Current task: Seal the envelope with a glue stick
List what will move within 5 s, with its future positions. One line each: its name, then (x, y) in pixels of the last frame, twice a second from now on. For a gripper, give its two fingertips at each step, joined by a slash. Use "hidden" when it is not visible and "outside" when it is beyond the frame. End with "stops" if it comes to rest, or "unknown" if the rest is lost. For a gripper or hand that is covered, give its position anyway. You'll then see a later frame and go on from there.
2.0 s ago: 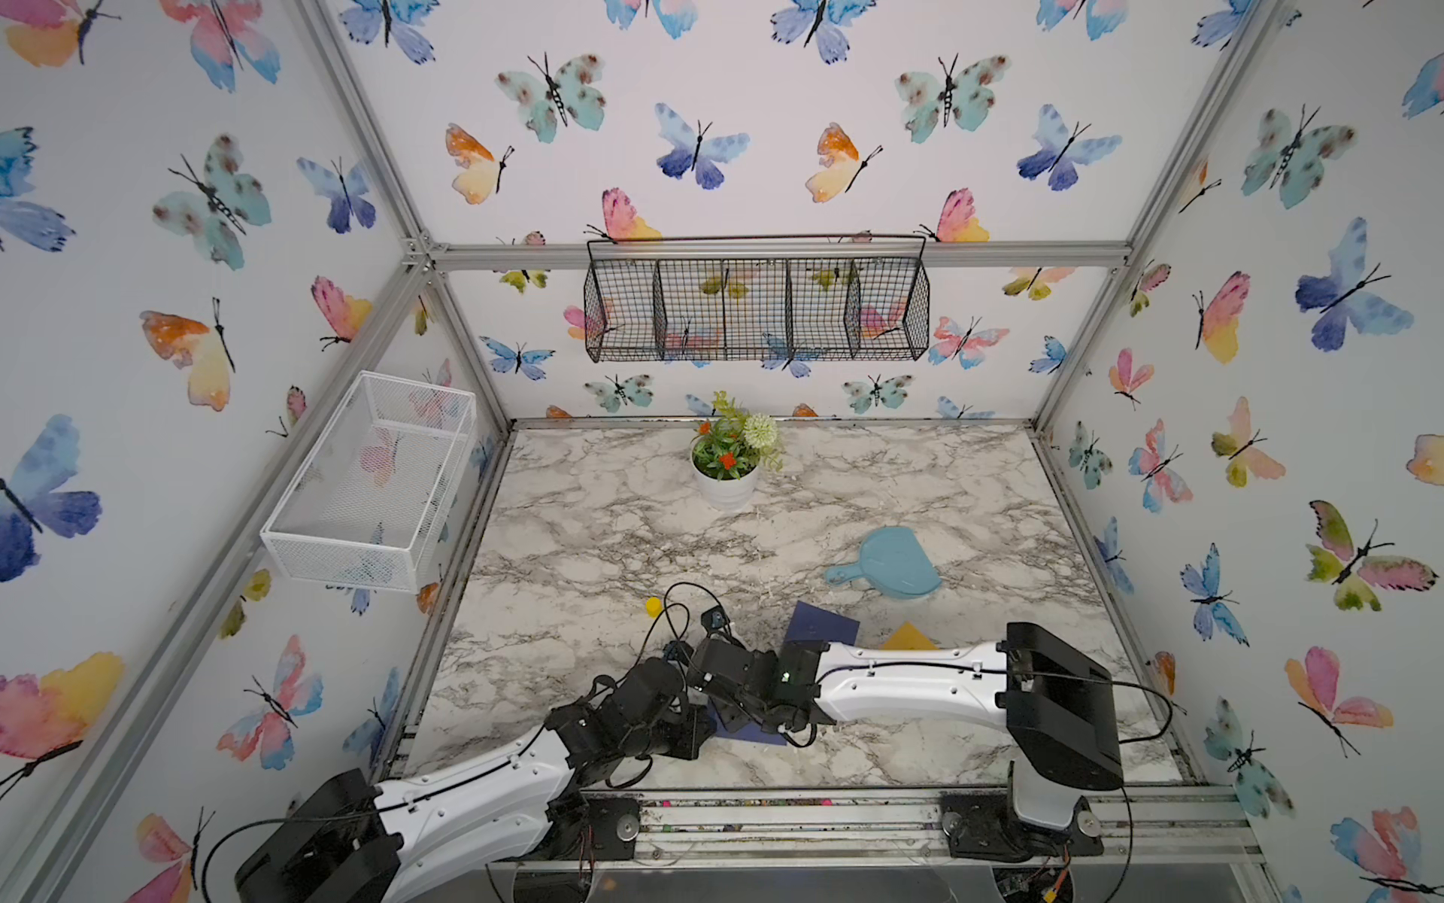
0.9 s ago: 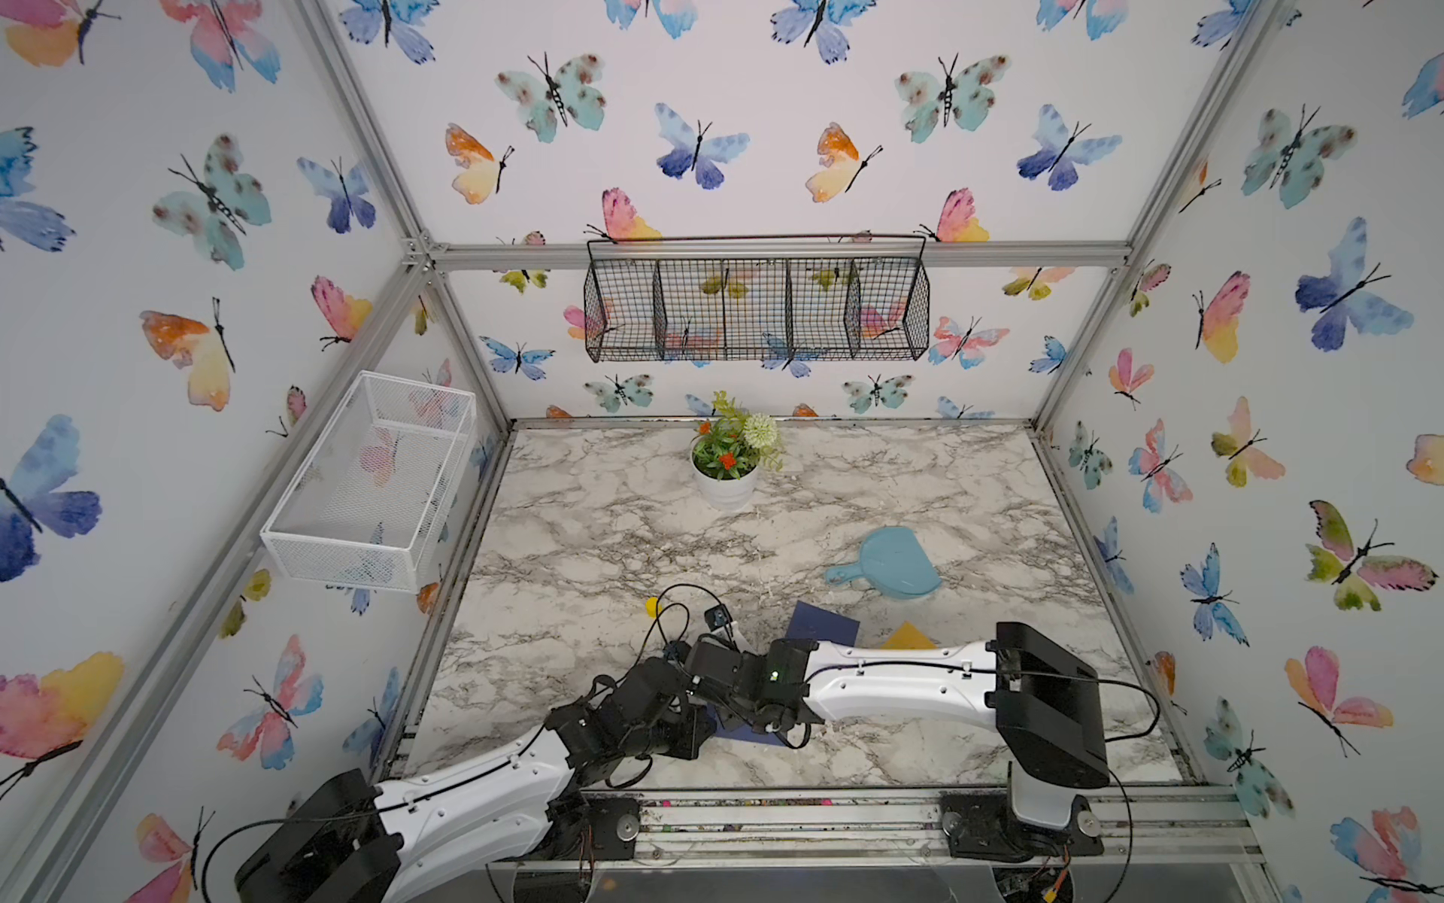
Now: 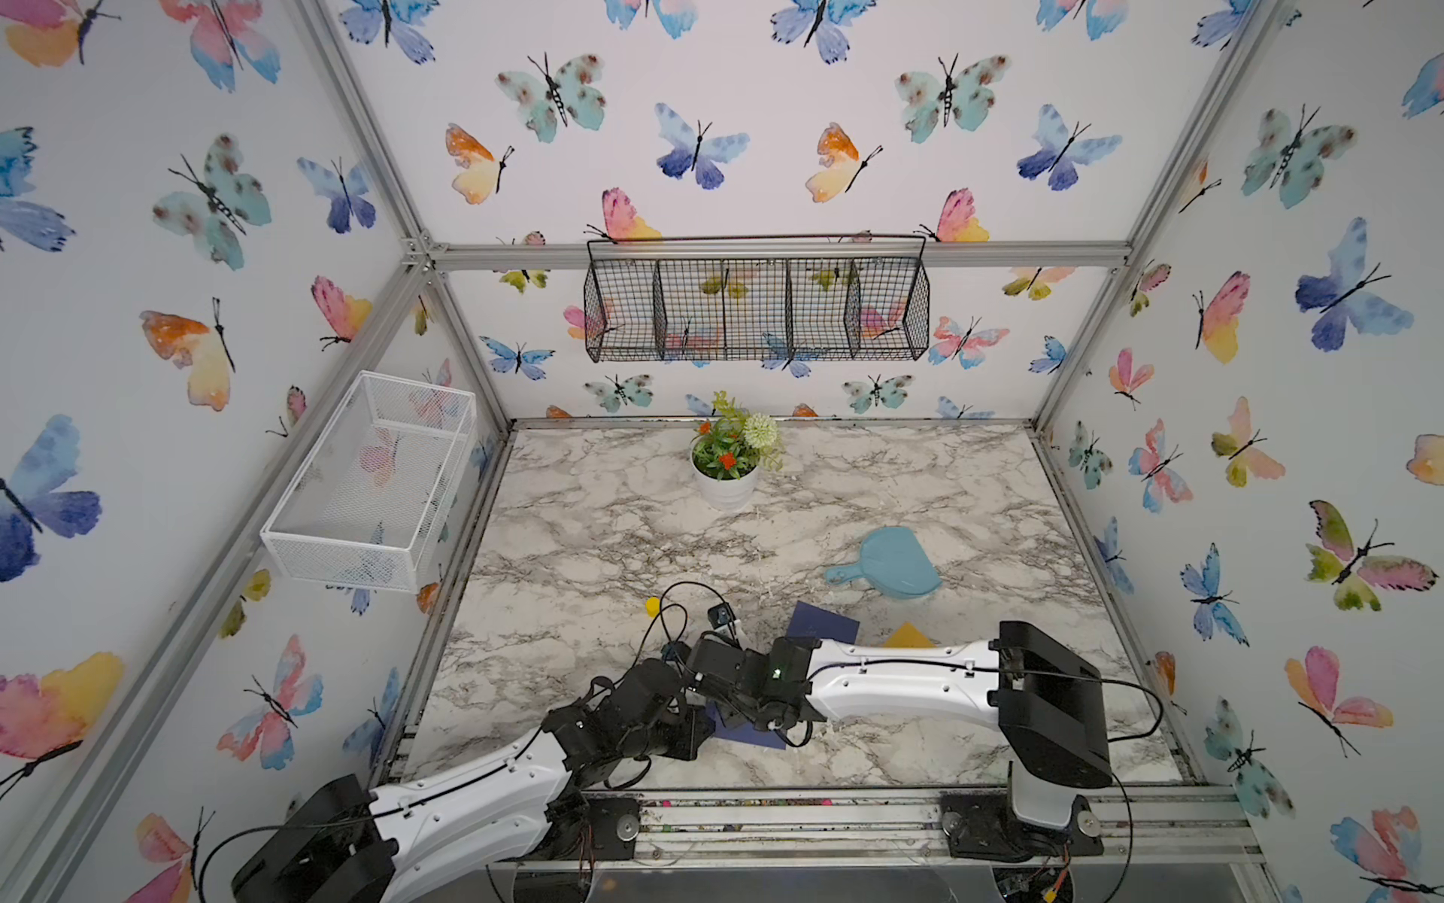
robot's left gripper: (713, 728)/(714, 728) (712, 729)/(713, 729) (712, 730)/(713, 730) (712, 728)/(712, 728) (700, 723)/(718, 725) (711, 698)/(717, 698) (710, 700)/(712, 701) (715, 704)/(717, 704) (722, 707)/(724, 707) stops
robot's right gripper: (733, 686)/(747, 679) (730, 686)/(744, 679) (724, 685)/(738, 677) (739, 647)/(753, 642) (773, 617)/(788, 613) (781, 611)/(796, 608) (784, 614)/(799, 610) stops

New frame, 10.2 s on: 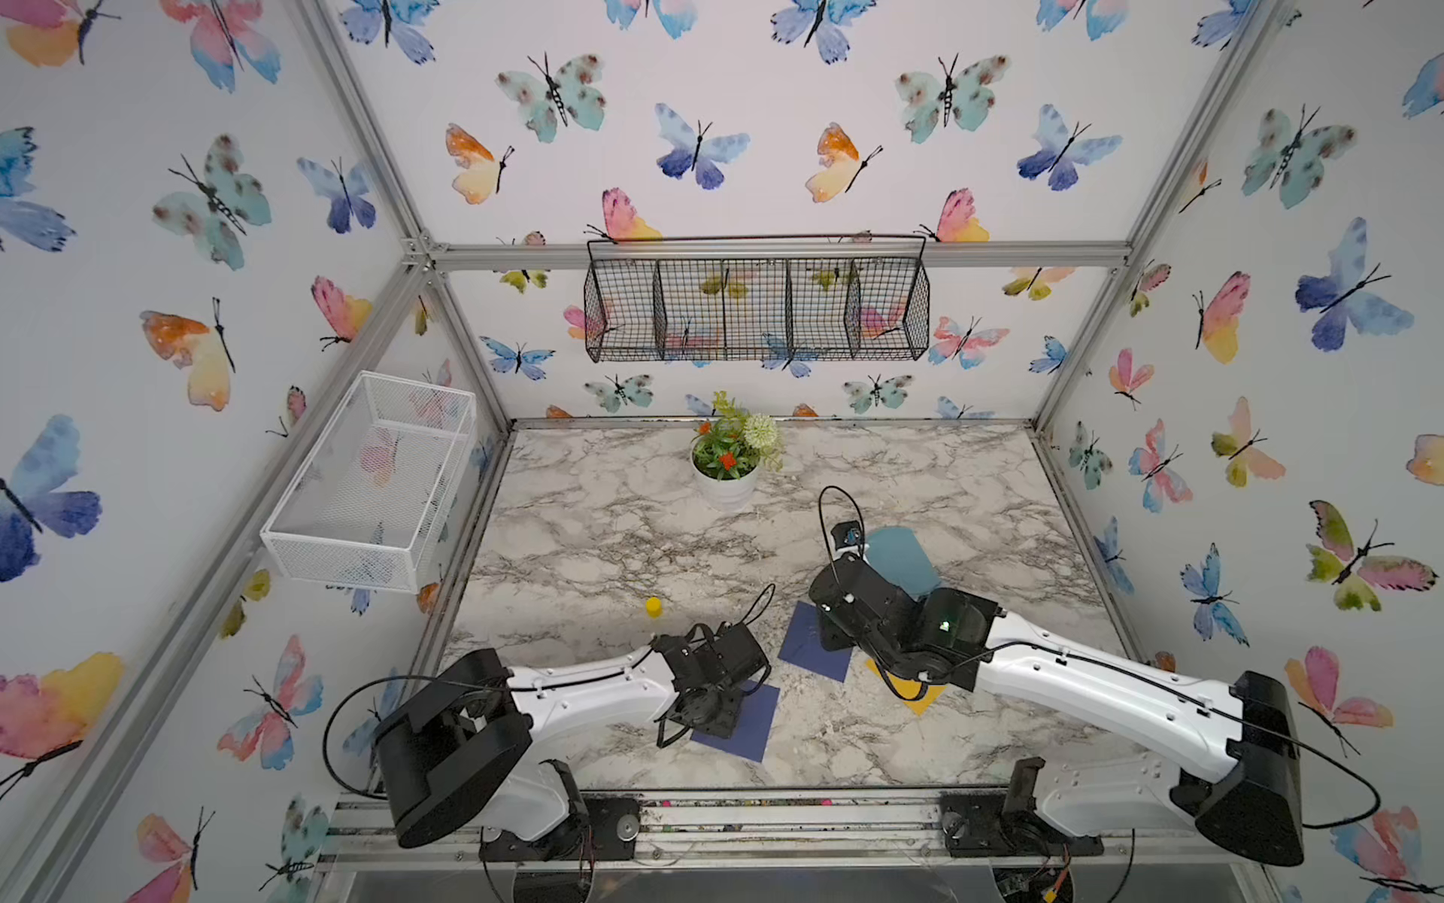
yellow and white glue stick: hidden hidden hidden hidden (815, 485) (815, 402) (783, 418) (783, 425) (784, 427) (786, 429) (779, 443)
robot's left gripper: (713, 718)/(717, 719) (710, 721)/(716, 724) (707, 718)/(716, 723) (716, 674)/(727, 678) (732, 548)/(750, 553) (746, 448)/(761, 472) (776, 407)/(786, 446) (776, 401)/(785, 444) (787, 401)/(794, 429) (795, 398)/(800, 427) (781, 413)/(780, 444)
robot's right gripper: (825, 598)/(841, 595) (825, 598)/(841, 595) (829, 595)/(845, 592) (831, 572)/(848, 569) (816, 481)/(831, 480) (828, 407)/(829, 400) (804, 421)/(796, 412) (806, 429)/(792, 420) (808, 431)/(793, 422) (834, 437)/(807, 415) (865, 456)/(854, 414)

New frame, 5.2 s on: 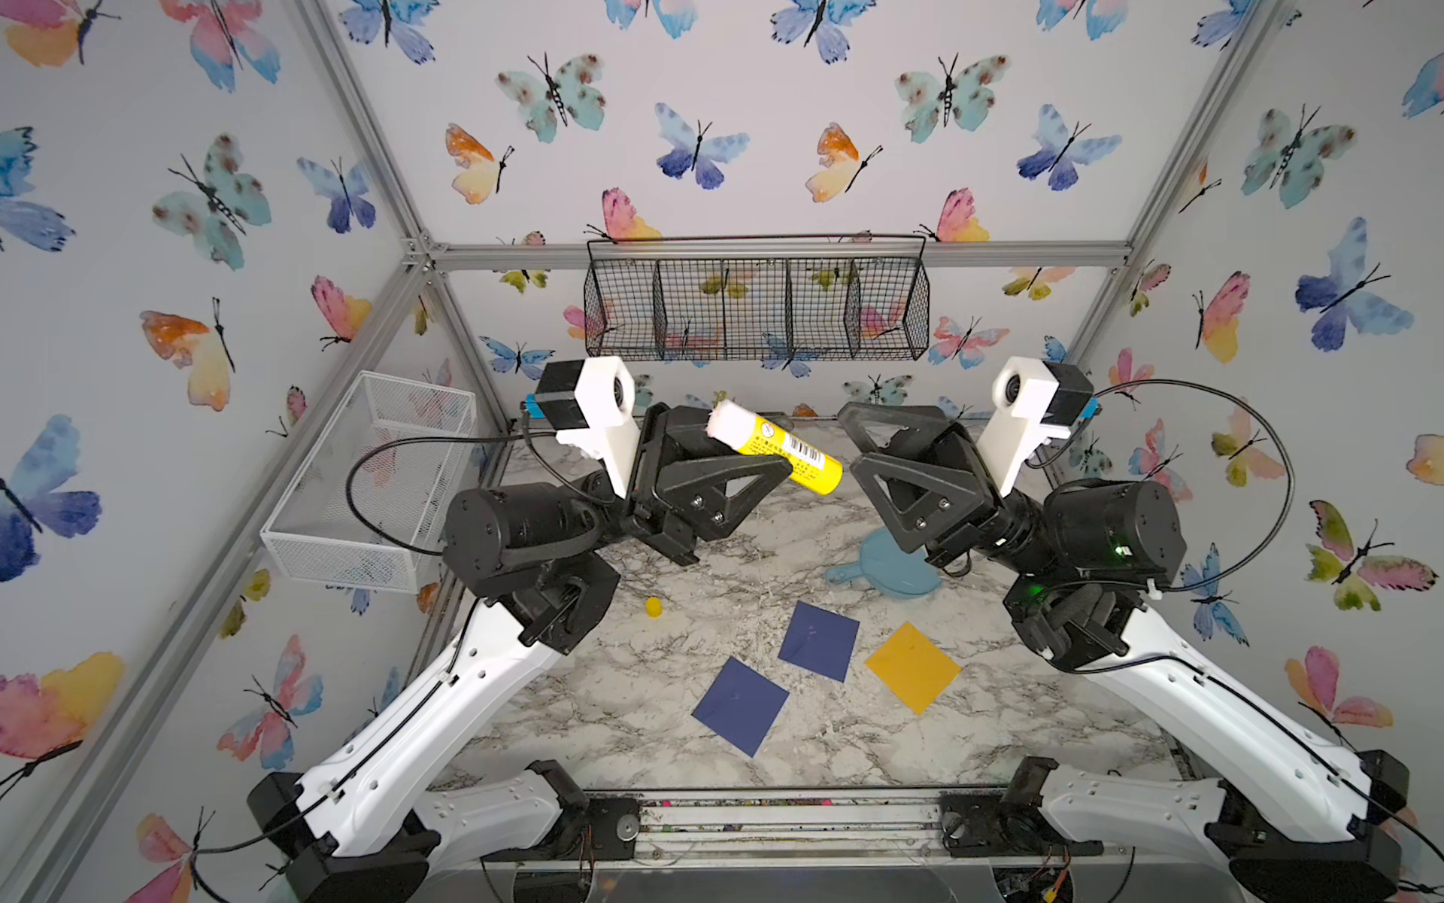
yellow and white glue stick: (776, 447) (781, 442) (778, 436) (774, 415) (771, 402) (775, 412) (777, 418) stops
robot's left gripper: (783, 420)/(782, 451) (789, 416)/(788, 444) (787, 409)/(787, 437) (785, 399)/(787, 422) (773, 386)/(777, 399) (779, 395)/(781, 405) (783, 398)/(785, 412) (783, 406)/(784, 427) (779, 403)/(781, 425) stops
robot's right gripper: (856, 464)/(843, 417) (848, 480)/(826, 440) (831, 473)/(814, 448) (823, 454)/(819, 435) (802, 436)/(816, 414) (807, 456)/(833, 427) (872, 473)/(880, 432) (832, 467)/(817, 441) (831, 470)/(812, 445) (818, 463)/(805, 448) (811, 456)/(813, 433)

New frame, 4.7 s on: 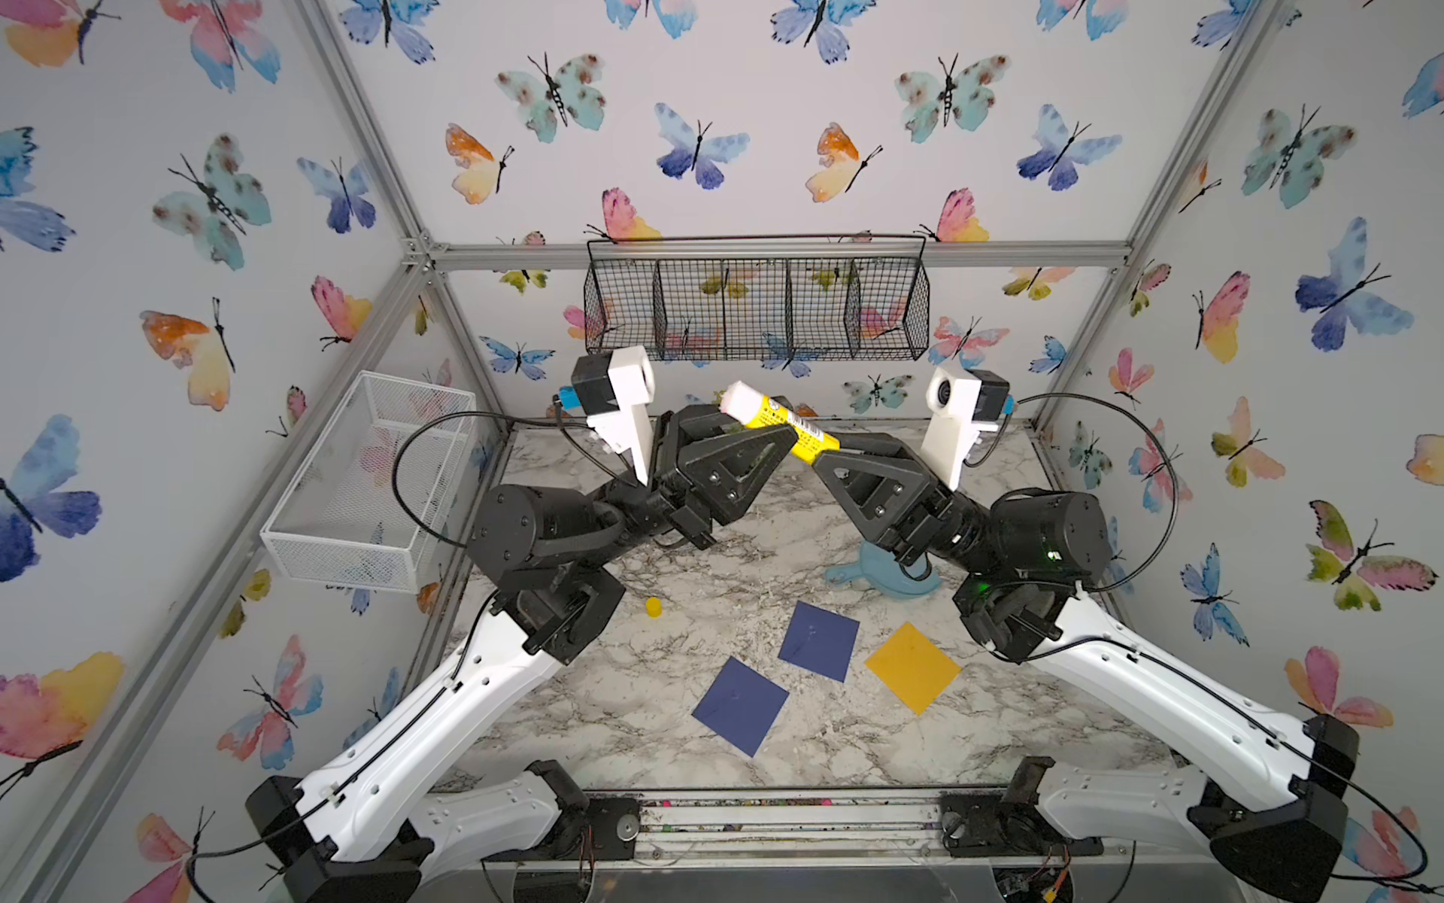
robot's right gripper: (816, 461)/(806, 446) (801, 462)/(814, 436) (814, 465)/(850, 424) (873, 451)/(862, 416) (828, 443)/(808, 428) (808, 441)/(797, 433) (802, 469)/(809, 443) (799, 478)/(822, 452) (864, 457)/(875, 413) (820, 444)/(806, 430) (812, 449)/(794, 436)

